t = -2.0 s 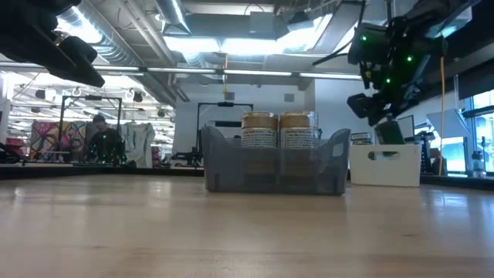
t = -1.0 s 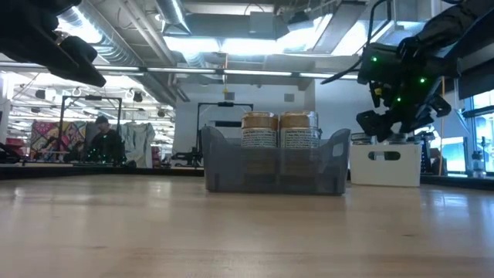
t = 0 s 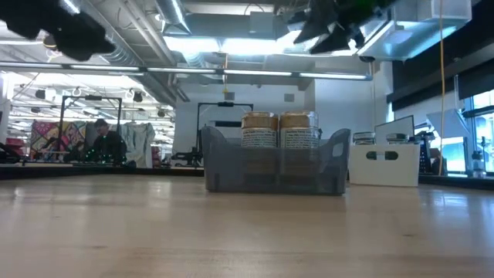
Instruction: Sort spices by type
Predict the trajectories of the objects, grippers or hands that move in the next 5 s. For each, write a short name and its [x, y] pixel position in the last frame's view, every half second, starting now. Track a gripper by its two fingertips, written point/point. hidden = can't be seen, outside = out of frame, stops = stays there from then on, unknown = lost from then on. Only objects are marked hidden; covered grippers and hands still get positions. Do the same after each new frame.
robot's left gripper: [111, 50]/[77, 29] [130, 8]/outside outside outside outside outside outside outside outside outside outside
robot's right gripper: [294, 45]/[310, 54] [253, 2]/[264, 17] outside/[265, 6] outside/[268, 7] outside/[269, 5] outside/[268, 8] [254, 0]/[268, 9] outside/[268, 9] [254, 2]/[268, 11] [255, 6]/[270, 14] [255, 6]/[270, 14]

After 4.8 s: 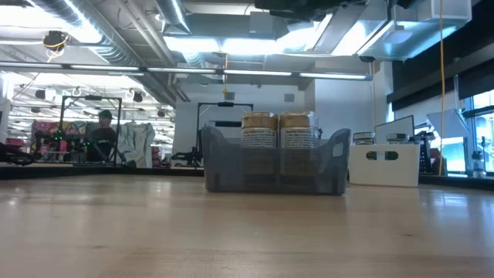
green-lidded spice jar: hidden hidden [69, 122] [105, 131] [141, 139] [162, 144] [162, 144] [162, 144] [162, 144] [183, 131] [237, 98]
robot's left gripper: outside outside [70, 116]/[40, 110] [125, 131]/[101, 124] [135, 115]/[102, 104] [109, 68]/[69, 56] [93, 101]/[50, 92] [92, 102]/[52, 91] [98, 106]/[64, 96] stops
robot's right gripper: [255, 6]/[270, 14] [255, 7]/[270, 14] [255, 9]/[269, 17] [255, 10]/[268, 18] [255, 11]/[268, 19] outside/[253, 4] outside/[213, 23] [155, 49]/[168, 72] [141, 96]/[157, 108] [134, 110]/[145, 117] [169, 34]/[177, 48]

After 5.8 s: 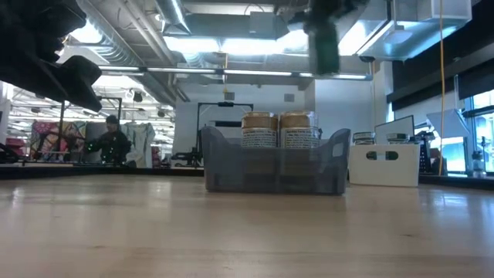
green-lidded spice jar: [323, 45] [366, 84] [384, 115] [399, 143] [403, 157] stops
robot's left gripper: [98, 109]/[64, 99] [98, 108]/[64, 99] [100, 108]/[67, 99] [100, 108]/[67, 99] [100, 108]/[67, 99] [100, 108]/[67, 99] [100, 107]/[68, 98] [104, 99]/[71, 89] [104, 100]/[70, 91] [100, 108]/[66, 100] [100, 108]/[66, 101]
robot's right gripper: [304, 31]/[313, 31] [361, 82]/[374, 81] [375, 109]/[390, 107] [382, 135]/[398, 134] [382, 144]/[404, 143] [360, 103]/[382, 103] [387, 66]/[401, 90] outside outside outside outside

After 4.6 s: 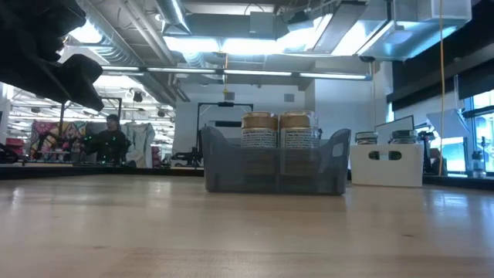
robot's left gripper: [100, 108]/[66, 100] [100, 108]/[66, 101] [100, 108]/[66, 101] [100, 108]/[66, 101] [99, 108]/[66, 101] [99, 109]/[65, 101] [99, 109]/[65, 101] [100, 107]/[64, 102] [100, 107]/[64, 102] [96, 113]/[61, 109] [96, 114]/[61, 110]

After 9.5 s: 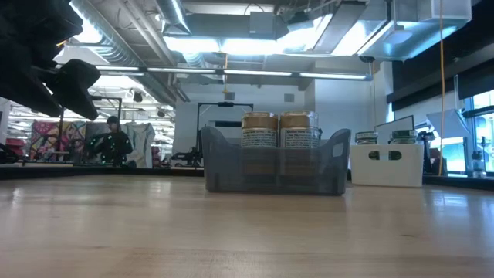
copper-lidded spice jar: hidden hidden hidden hidden hidden hidden hidden hidden [452, 144] [348, 134] [263, 132]
robot's right gripper: outside outside outside outside outside outside outside outside outside [302, 130]/[325, 139] [201, 129]/[232, 138]

